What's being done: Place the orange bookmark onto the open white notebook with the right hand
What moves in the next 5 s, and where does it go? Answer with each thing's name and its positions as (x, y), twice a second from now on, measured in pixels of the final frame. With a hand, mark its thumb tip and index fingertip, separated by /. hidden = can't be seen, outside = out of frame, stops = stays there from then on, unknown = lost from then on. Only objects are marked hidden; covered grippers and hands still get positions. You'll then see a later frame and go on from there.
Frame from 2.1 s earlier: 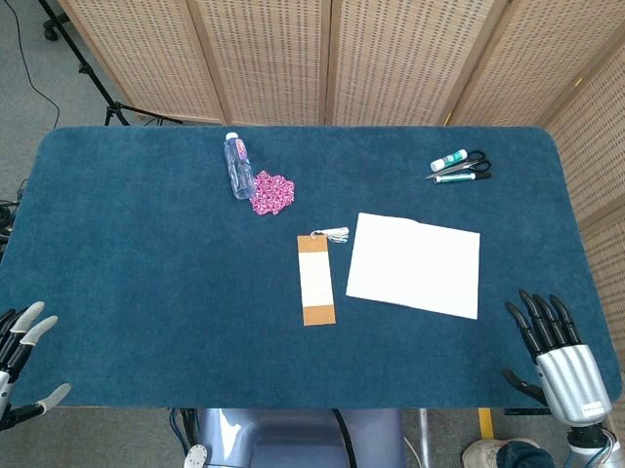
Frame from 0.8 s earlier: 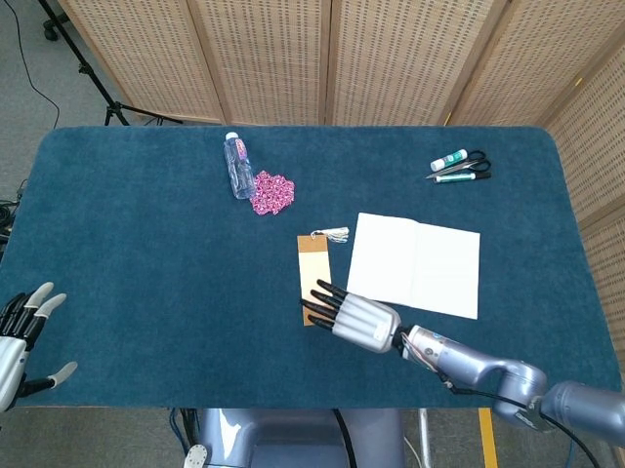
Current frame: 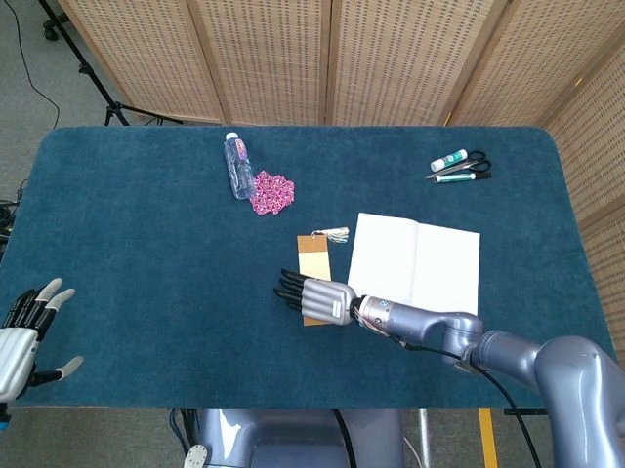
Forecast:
orange bookmark with white tassel: (316, 280) (316, 280) (316, 280) (314, 278) (316, 246) (375, 227) (419, 239) (433, 251) (439, 259) (431, 263) (429, 263)
left robot hand: (82, 359)/(74, 291) (79, 357)/(69, 290) (80, 358)/(70, 290) (82, 361)/(74, 293) (82, 363)/(76, 295) (85, 368)/(79, 299) (86, 370)/(80, 302) stops
right robot hand: (307, 310)/(289, 305) (308, 310)/(289, 305) (308, 309)/(292, 304) (309, 307)/(293, 302) (309, 277)/(295, 270) (363, 255)/(350, 244) (403, 263)/(391, 252) (415, 272)/(404, 263) (421, 282)/(410, 271) (419, 290)/(404, 277) (422, 294)/(400, 276)

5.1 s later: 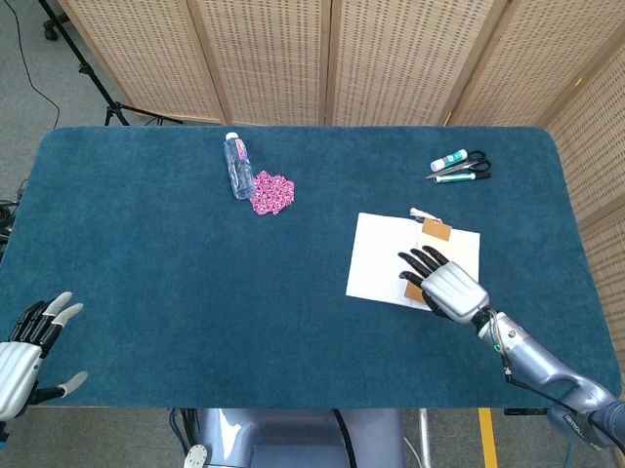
right robot hand: (423, 294)/(399, 276) (433, 295)/(407, 265) (431, 299)/(407, 268) (436, 303)/(414, 274) (442, 306)/(419, 280) (445, 306)/(422, 281) (445, 303)/(423, 280) (441, 301)/(419, 279) stops

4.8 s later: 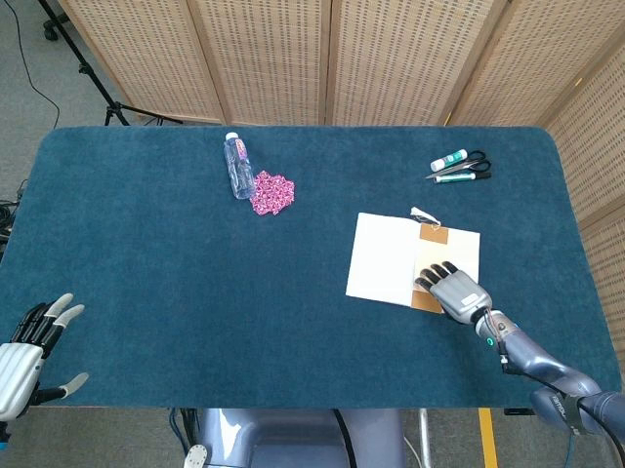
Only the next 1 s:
right robot hand: (438, 303)/(415, 281) (437, 301)/(413, 278) (432, 279)/(402, 250)

